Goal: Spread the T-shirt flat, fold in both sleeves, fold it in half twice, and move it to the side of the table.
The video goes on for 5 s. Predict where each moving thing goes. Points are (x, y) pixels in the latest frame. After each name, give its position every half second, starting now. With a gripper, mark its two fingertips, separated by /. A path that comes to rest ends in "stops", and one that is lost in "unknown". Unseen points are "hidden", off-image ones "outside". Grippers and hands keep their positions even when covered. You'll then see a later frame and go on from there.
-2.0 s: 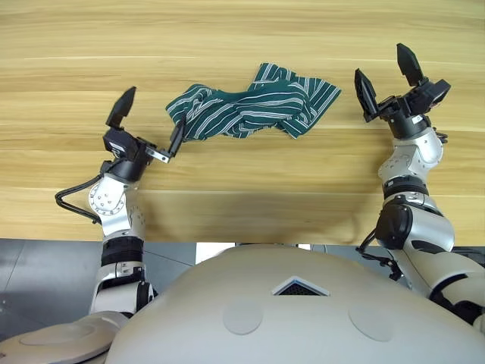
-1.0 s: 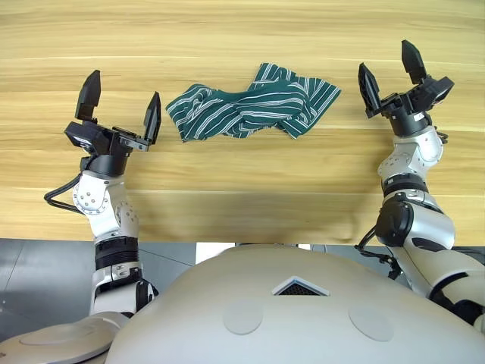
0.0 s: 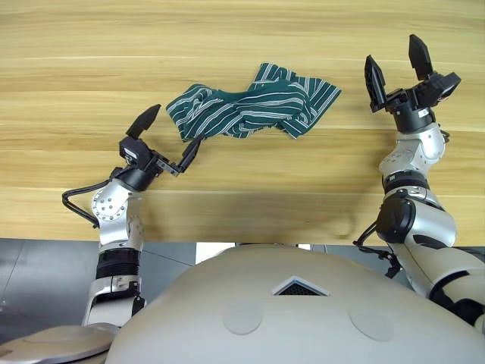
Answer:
green striped T-shirt: (256, 105) (256, 105) (256, 105) (236, 105) (210, 106) (210, 108) (210, 109) (213, 103) (222, 84) (248, 43) (245, 19)
left gripper: (160, 105)/(203, 135) (179, 117)/(204, 135) (191, 126)/(200, 132) (160, 95)/(166, 99) (115, 52)/(124, 59) (116, 56)/(124, 63) (116, 61)/(125, 68) (114, 55)/(122, 61) (106, 34)/(115, 39) outside outside
right gripper: (369, 55)/(411, 34) (365, 55)/(408, 34) (361, 56)/(405, 34) (342, 76)/(381, 46) (316, 106)/(346, 67) (300, 118)/(322, 85) (285, 130)/(298, 103) (294, 111)/(304, 95) (338, 56)/(344, 48) outside outside

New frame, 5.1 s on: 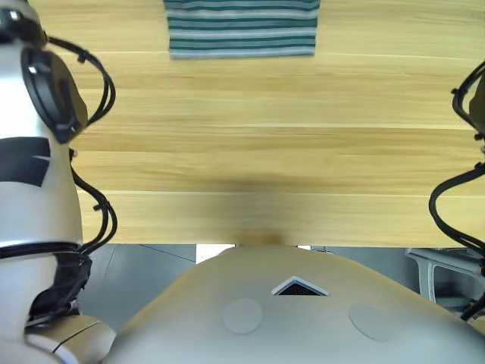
green striped T-shirt: (242, 15) hidden (239, 39) (250, 99) (249, 124) (251, 127) (254, 129) stops
left gripper: outside outside (186, 64)/(189, 69) (186, 154)/(189, 158) (189, 197)/(192, 202) (185, 180)/(197, 204) (179, 152)/(203, 198) (174, 117)/(207, 162) (180, 92)/(216, 128) (203, 89)/(233, 126) (204, 88)/(234, 125)
right gripper: outside outside (339, 59)/(341, 52) (329, 161)/(333, 155) (333, 192)/(337, 180) (337, 190)/(340, 168) (341, 187)/(342, 151) (317, 168)/(318, 146) (293, 161)/(294, 157) (296, 189)/(296, 185) (297, 175)/(298, 171)

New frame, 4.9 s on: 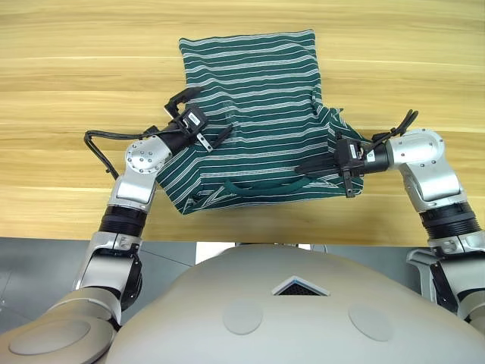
green striped T-shirt: (257, 129) (261, 133) (261, 139) (261, 139) (262, 138) (264, 136) (265, 135) (266, 134) (269, 133) (274, 133) (274, 133)
left gripper: (204, 88)/(233, 125) (205, 89)/(234, 127) (205, 89)/(234, 127) (164, 48)/(211, 88) (117, 134)/(160, 134) (133, 172)/(166, 167) (158, 166)/(178, 167) (169, 161)/(176, 160) (183, 150)/(189, 149) (227, 173)/(232, 174) (234, 178)/(244, 187)
right gripper: (295, 171)/(296, 168) (306, 190)/(306, 186) (300, 208)/(300, 204) (267, 134)/(267, 130) (259, 132)/(260, 129) (262, 128)/(263, 125) (263, 127)/(264, 124) (265, 126)/(266, 123) (266, 125)/(267, 122) (263, 125)/(264, 122) (261, 125)/(262, 122)

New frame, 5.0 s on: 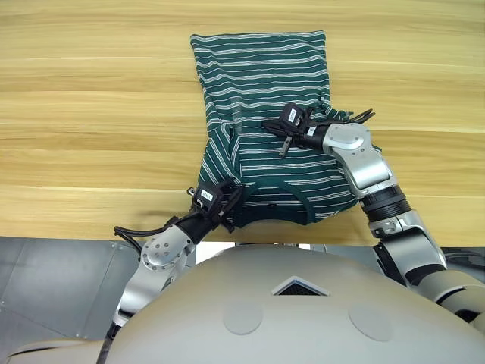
left gripper: (234, 178)/(244, 187) (216, 147)/(238, 164) (223, 159)/(243, 176) (224, 164)/(244, 180) (224, 164)/(244, 180) (224, 165)/(244, 180) (224, 165)/(244, 180) (224, 165)/(244, 180) (224, 165)/(245, 180) (224, 165)/(245, 180) (220, 166)/(240, 185)
right gripper: (261, 125)/(262, 122) (260, 87)/(262, 84) (347, 140)/(354, 127) (367, 157)/(385, 144) (358, 159)/(382, 142) (362, 154)/(376, 142) (364, 151)/(370, 145) (348, 143)/(352, 139) (315, 167)/(319, 162) (302, 178)/(310, 162) (299, 182)/(316, 151)

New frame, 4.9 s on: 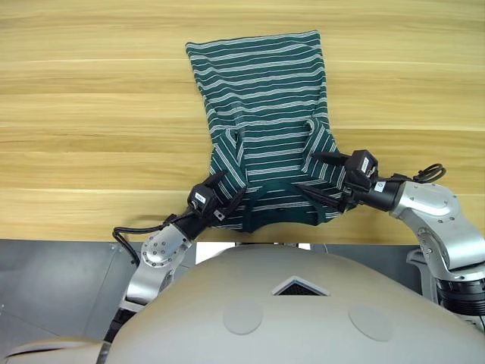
green striped T-shirt: (269, 133) (269, 133) (269, 133) (269, 133) (269, 133) (270, 137) (270, 147) (270, 157) (269, 127) (267, 119) (266, 112)
left gripper: (227, 171)/(246, 188) (192, 146)/(215, 173) (196, 165)/(207, 199) (204, 179)/(205, 219) (219, 182)/(215, 213) (221, 197)/(218, 212) (207, 207)/(206, 213) (196, 192)/(195, 202) (183, 113)/(186, 121) (189, 99)/(193, 105) (180, 78)/(189, 85)
right gripper: (295, 185)/(311, 155) (315, 172)/(334, 134) (332, 178)/(341, 138) (343, 184)/(341, 144) (335, 189)/(328, 159) (334, 195)/(329, 181) (337, 205)/(334, 200) (352, 195)/(348, 188) (353, 120)/(354, 113) (341, 115)/(343, 109) (331, 105)/(335, 97)

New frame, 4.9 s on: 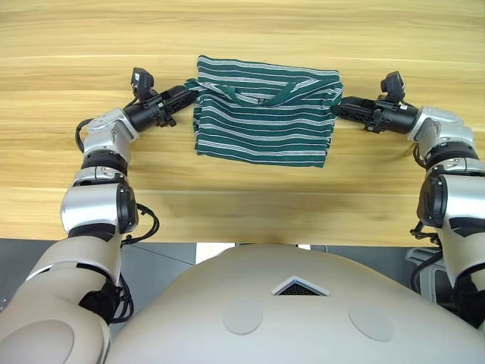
green striped T-shirt: (266, 112) (265, 112) (265, 111) (265, 111) (242, 126) (276, 132) (285, 127) (270, 140) (264, 144) stops
left gripper: (193, 87)/(198, 93) (125, 40)/(153, 53) (119, 39)/(158, 53) (128, 54)/(169, 66) (122, 60)/(164, 69) (125, 53)/(167, 64) (125, 50)/(169, 62) (125, 49)/(169, 60) (127, 46)/(172, 58) (152, 53)/(196, 83) (184, 155)/(187, 197)
right gripper: (331, 111)/(333, 105) (331, 81)/(340, 63) (284, 84)/(291, 73) (251, 107)/(254, 104) (228, 138)/(230, 135) (274, 116)/(275, 113) (278, 122)/(280, 119) (260, 146)/(261, 143) (254, 157)/(255, 154) (292, 104)/(293, 93) (334, 202)/(333, 175)

